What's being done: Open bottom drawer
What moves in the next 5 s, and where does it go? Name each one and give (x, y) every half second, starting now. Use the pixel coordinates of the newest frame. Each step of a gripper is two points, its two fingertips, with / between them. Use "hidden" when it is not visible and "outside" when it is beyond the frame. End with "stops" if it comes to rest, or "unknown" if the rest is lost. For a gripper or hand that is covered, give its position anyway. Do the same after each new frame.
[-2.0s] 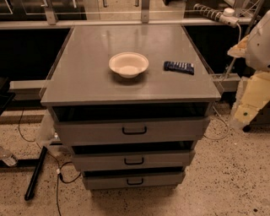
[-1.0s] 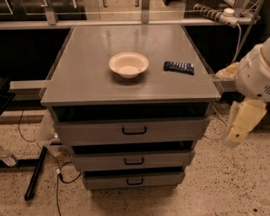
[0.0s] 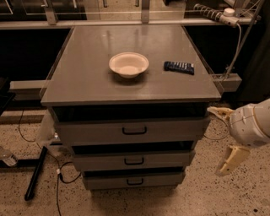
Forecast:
robot gripper with yellow fingers: (208, 109)/(219, 174) (206, 114)/(215, 177) (200, 130)/(205, 185) (199, 139)/(200, 190) (197, 146)/(194, 193) (193, 147)/(191, 195) (183, 154)/(183, 199) (179, 164)/(178, 206) (175, 168)/(176, 210) (172, 167)/(174, 208) (169, 167)/(171, 208)

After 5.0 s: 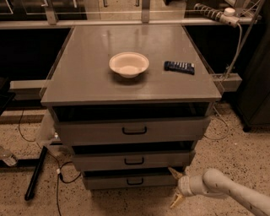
robot gripper with yellow fingers: (169, 167)/(171, 208) (168, 168)/(168, 206) (167, 168)/(165, 204) (166, 168)/(163, 202) (166, 168)/(162, 200) (166, 168)/(162, 199) (167, 168)/(162, 198) (164, 168)/(160, 190) (162, 170)/(161, 183) (162, 173)/(161, 184) (162, 174)/(161, 185)

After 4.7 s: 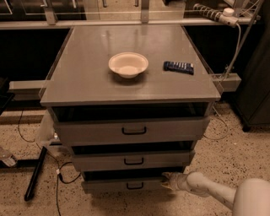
gray drawer with black handle: (134, 181) (134, 181) (134, 181) (134, 180) (134, 179) (134, 179) (134, 179) (134, 182) (135, 187) stops
robot gripper with yellow fingers: (162, 174)/(161, 184) (162, 174)/(161, 185) (162, 174)/(161, 184) (163, 172)/(161, 186) (167, 168)/(161, 194) (165, 168)/(160, 190) (163, 168)/(159, 187) (163, 174)/(162, 184) (166, 184)/(165, 192) (166, 183)/(165, 191) (166, 179)/(165, 192)

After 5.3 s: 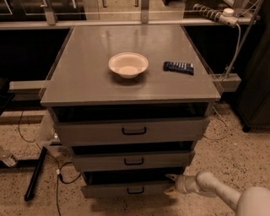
gray drawer with black handle: (134, 184) (134, 182) (134, 181) (134, 184) (134, 188) (134, 192) (135, 191) (135, 189) (135, 188) (135, 188) (135, 192)
robot gripper with yellow fingers: (165, 175)/(164, 192) (169, 170)/(167, 202) (169, 170)/(166, 200) (167, 178)/(166, 193) (167, 187)/(166, 196) (168, 193)/(168, 202) (168, 192)/(168, 201) (168, 189)/(167, 200) (168, 185)/(167, 203) (169, 185)/(168, 205) (169, 194)/(168, 203)

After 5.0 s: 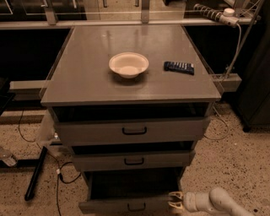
robot gripper with yellow fingers: (169, 194)/(168, 203) (169, 197)/(169, 205) (169, 197)/(169, 206) (169, 197)/(169, 205) (168, 193)/(168, 205) (168, 193)/(167, 207) (169, 200)/(168, 208) (170, 204)/(170, 213) (171, 205)/(170, 214) (171, 204)/(171, 214) (172, 202)/(172, 214)

